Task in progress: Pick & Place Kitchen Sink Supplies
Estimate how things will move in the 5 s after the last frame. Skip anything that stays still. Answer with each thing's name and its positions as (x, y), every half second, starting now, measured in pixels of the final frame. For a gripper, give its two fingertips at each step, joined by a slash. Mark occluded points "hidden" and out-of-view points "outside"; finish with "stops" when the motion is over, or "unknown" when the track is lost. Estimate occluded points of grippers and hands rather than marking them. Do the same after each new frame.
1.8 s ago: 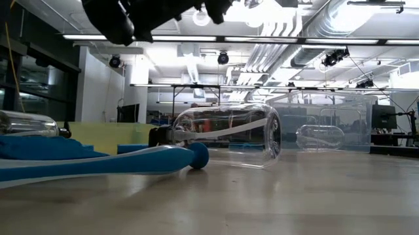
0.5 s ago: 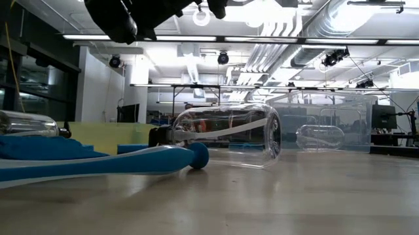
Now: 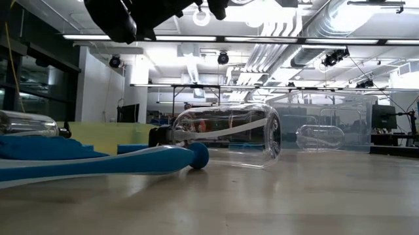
clear soap bottle with black pump: (239, 1) (241, 3) (242, 6) (243, 11) (243, 23) (242, 34) stops
robot's left gripper: outside outside outside (257, 15)/outside (256, 44)/(257, 25) (254, 52)/(255, 34) (254, 53)/(255, 34) stops

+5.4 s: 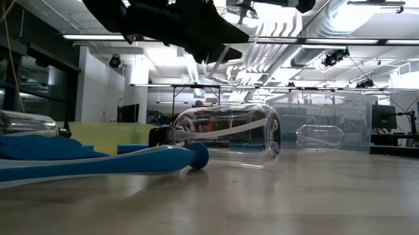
clear soap bottle with black pump: (236, 39) (236, 39) (236, 39) (238, 41) (241, 48) (253, 58) (276, 63) (299, 67) (317, 78) (327, 97) (338, 116)
robot's left gripper: (241, 54)/(248, 38) (242, 54)/(248, 36) (243, 53)/(248, 35) (241, 56)/(247, 43) (240, 56)/(244, 53) (231, 53)/(238, 54) (211, 61)/(216, 63) (209, 64)/(214, 65) (204, 71)/(210, 72) stops
robot's right gripper: outside/(244, 1) outside outside (237, 1)/(244, 4) (238, 6)/(245, 10) (245, 22)/(253, 24) (281, 1)/(289, 1) (302, 18)/(310, 16) (301, 62)/(306, 58) (313, 87)/(312, 83) (315, 96)/(311, 89)

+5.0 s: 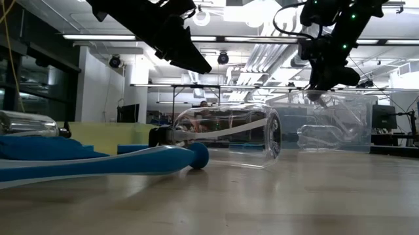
clear soap bottle with black pump: (338, 116) (331, 125) stops
robot's left gripper: (205, 72)/(210, 71) (205, 72)/(211, 70) (205, 72)/(211, 70) (202, 76)/(207, 75) (204, 71)/(212, 69) (204, 70)/(213, 68) (197, 71)/(204, 69) (180, 59)/(183, 50) (174, 61)/(176, 50) stops
robot's right gripper: (315, 96)/(311, 89) (309, 83)/(308, 78) (295, 65)/(295, 66) (279, 67)/(278, 69) (275, 69)/(276, 69) (271, 45)/(273, 45) (246, 75)/(246, 71) (226, 103)/(233, 102) (231, 136)/(238, 131) (233, 139)/(241, 136) (244, 148)/(253, 145)

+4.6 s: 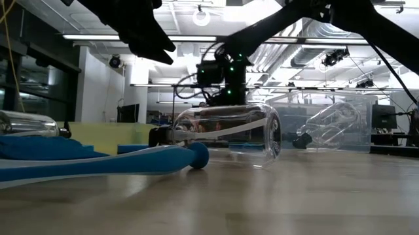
blue sponge: (246, 147) (246, 147) (246, 146) (236, 143) (225, 112) (222, 91) (224, 71) (237, 60) (261, 57) (260, 54) (256, 52)
robot's left gripper: (173, 62)/(175, 50) (172, 63)/(174, 52) (172, 64)/(174, 52) (172, 64)/(174, 51) (172, 63)/(174, 51) (174, 61)/(178, 49) (172, 58)/(180, 53) (171, 62)/(177, 56) (177, 54)/(186, 46) (205, 56)/(216, 41) (214, 49)/(224, 24)
robot's right gripper: (233, 141)/(242, 138) (244, 148)/(252, 145) (247, 148)/(250, 146) (250, 144)/(250, 144) (240, 107)/(240, 107) (238, 86)/(238, 86) (241, 65)/(241, 65) (253, 56)/(253, 56) (278, 58)/(278, 58) (275, 56)/(275, 56) (271, 55)/(271, 55)

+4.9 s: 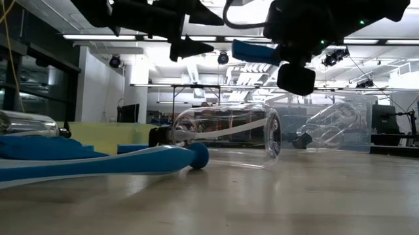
blue sponge: (257, 53) (247, 50) (236, 46) (236, 47) (236, 47) (236, 47) (233, 51) (226, 59) (219, 66) (203, 75) (177, 85)
robot's left gripper: (214, 49)/(224, 24) (214, 52)/(226, 22) (215, 53)/(226, 21) (216, 52)/(224, 28) (218, 46)/(222, 36) (220, 42)/(221, 39) (220, 41)/(220, 40) (220, 41)/(220, 40) (216, 45)/(217, 44) (192, 68)/(193, 68) (165, 78)/(166, 78)
robot's right gripper: (273, 56)/(273, 56) (263, 51)/(263, 51) (253, 48)/(253, 48) (254, 48)/(254, 48) (254, 48)/(254, 48) (254, 48)/(254, 48) (253, 48)/(254, 48) (252, 56)/(254, 40) (261, 26)/(268, 8) (266, 9)/outside (263, 10)/outside

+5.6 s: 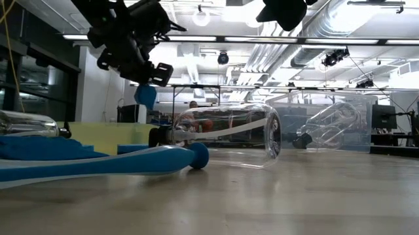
blue sponge: (145, 96) (147, 96) (149, 95) (143, 104) (135, 114) (129, 123) (130, 125) (132, 127) hidden hidden hidden
robot's left gripper: (145, 83)/(146, 83) (139, 84)/(139, 84) (148, 82)/(149, 82) (131, 89)/(131, 89) (126, 107)/(127, 107) (128, 116)/(128, 116) (132, 117)/(132, 117) (131, 118)/(135, 118) (129, 118)/(139, 118) (131, 116)/(142, 115) (143, 110)/(153, 108)
robot's right gripper: (258, 19)/(268, 8) (259, 23)/(269, 12) (256, 29)/(265, 19) (252, 33)/(262, 24) (250, 36)/(259, 28) stops

